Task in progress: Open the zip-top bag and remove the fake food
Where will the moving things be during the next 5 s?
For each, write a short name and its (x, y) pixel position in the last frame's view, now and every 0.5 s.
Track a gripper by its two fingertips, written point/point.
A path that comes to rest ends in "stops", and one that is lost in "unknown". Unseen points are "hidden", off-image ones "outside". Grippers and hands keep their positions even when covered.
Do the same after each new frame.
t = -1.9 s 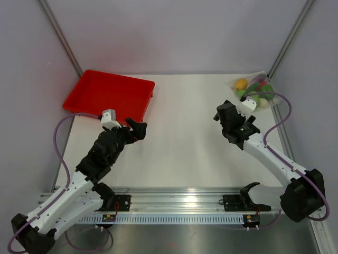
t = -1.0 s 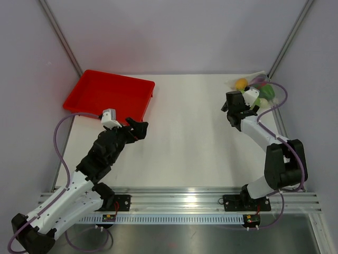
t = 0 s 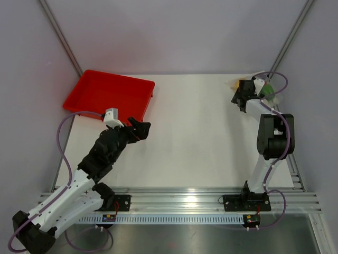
clear zip-top bag of fake food: (255, 91) (255, 91) (255, 91) (238, 98) (225, 105) (218, 113) stops
robot's right gripper: (239, 102)/(252, 108) (243, 104)/(252, 109) (247, 106)/(247, 106) (229, 103)/(229, 103) (201, 110)/(201, 110) (205, 125)/(205, 125) (213, 121)/(225, 125) (212, 117)/(230, 123) (195, 118)/(211, 115) (198, 125)/(208, 118) (207, 122)/(207, 122)

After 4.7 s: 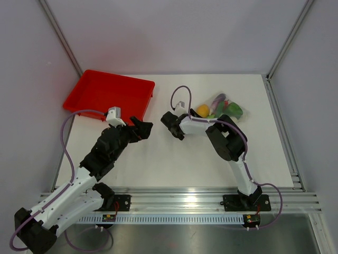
clear zip-top bag of fake food: (220, 113) (220, 113) (220, 113) (220, 113) (219, 113) (213, 116) (193, 124) (196, 125) (197, 126) (199, 126) (200, 127)
robot's left gripper: (137, 126)/(152, 123) (137, 126)/(152, 123) (136, 126)/(150, 123) (136, 126)/(150, 123) (136, 127)/(150, 123) (136, 127)/(150, 123) (136, 127)/(151, 123) (141, 137)/(155, 130) (145, 129)/(159, 126) (152, 123)/(166, 125) (164, 124)/(177, 136)
robot's right gripper: (202, 124)/(207, 120) (205, 123)/(205, 123) (184, 127)/(186, 126) (193, 124)/(204, 117) (205, 123)/(207, 122) (197, 125)/(197, 125) (180, 129)/(180, 129) (186, 133)/(186, 133) (192, 131)/(192, 131) (202, 126)/(202, 126) (205, 127)/(205, 127)

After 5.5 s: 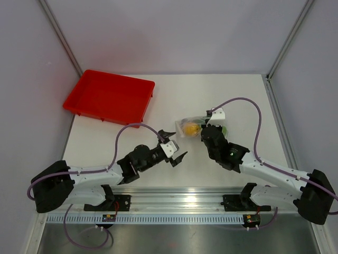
clear zip-top bag of fake food: (202, 128) (200, 130) (199, 131) (199, 131) (199, 131) (198, 131) (198, 132) (196, 132) stops
robot's left gripper: (176, 134)/(187, 151) (176, 129)/(187, 144) (176, 128)/(184, 139) (180, 133)/(182, 137) (182, 132)/(182, 133) (182, 133)/(182, 133) (180, 131)/(180, 131) (176, 128)/(177, 128) stops
robot's right gripper: (207, 125)/(207, 125) (205, 126)/(205, 126) (205, 126)/(205, 126) (204, 126)/(204, 126) (204, 126)/(204, 126) (200, 126)/(205, 125) (183, 135)/(197, 126) (180, 134)/(193, 117) (180, 136)/(189, 121) (181, 131)/(183, 126) (182, 127)/(182, 127)

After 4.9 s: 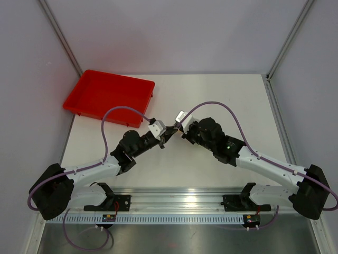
clear zip-top bag of fake food: (194, 132) (194, 133) (194, 134) (194, 135) (194, 135) (193, 135) (193, 136) (193, 137) (193, 138) (193, 141) (194, 144)
robot's left gripper: (177, 128)/(177, 128) (179, 128)/(179, 128) (178, 129)/(178, 129) (178, 129)/(178, 129) (178, 129)/(178, 129) (175, 126)/(180, 133) (172, 128)/(177, 135) (173, 128)/(176, 132) (174, 131)/(175, 132) (177, 129)/(177, 130) (178, 130)/(179, 130)

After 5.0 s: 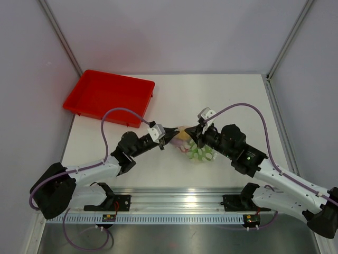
clear zip-top bag of fake food: (194, 144) (194, 145) (193, 145) (193, 145) (193, 145) (193, 143) (195, 138) (197, 131) (199, 123) stops
robot's left gripper: (179, 130)/(179, 130) (178, 131)/(178, 131) (177, 130)/(177, 131) (177, 130)/(177, 130) (176, 129)/(176, 130) (179, 128)/(179, 129) (180, 127)/(181, 128) (177, 126)/(177, 127) (174, 127)/(175, 127) (166, 124)/(175, 130) (155, 118)/(169, 125)
robot's right gripper: (186, 129)/(186, 129) (198, 119)/(198, 119) (185, 127)/(192, 121) (177, 134)/(183, 126) (181, 127)/(181, 127) (191, 126)/(191, 126) (198, 123)/(198, 123) (198, 107)/(198, 107) (207, 103)/(207, 103) (210, 102)/(210, 102) (207, 105)/(207, 105)

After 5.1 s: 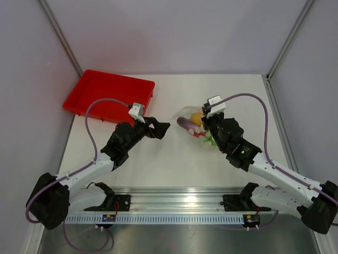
clear zip-top bag of fake food: (198, 126) (196, 130) (194, 134) (192, 135) (190, 137) (188, 149) (185, 161) (185, 166) (185, 171) stops
robot's left gripper: (155, 119)/(169, 123) (159, 119)/(172, 122) (159, 121)/(173, 123) (159, 123)/(173, 125) (154, 120)/(168, 121) (152, 122)/(167, 123) (141, 121)/(156, 117) (135, 123)/(148, 116) (131, 125)/(143, 117) stops
robot's right gripper: (203, 107)/(203, 107) (197, 112)/(197, 112) (188, 119)/(190, 117) (183, 123)/(190, 116) (185, 120)/(194, 114) (179, 125)/(186, 119) (176, 142)/(182, 134) (159, 153)/(170, 141) (163, 155)/(176, 145) (167, 157)/(178, 149) (174, 154)/(174, 154)

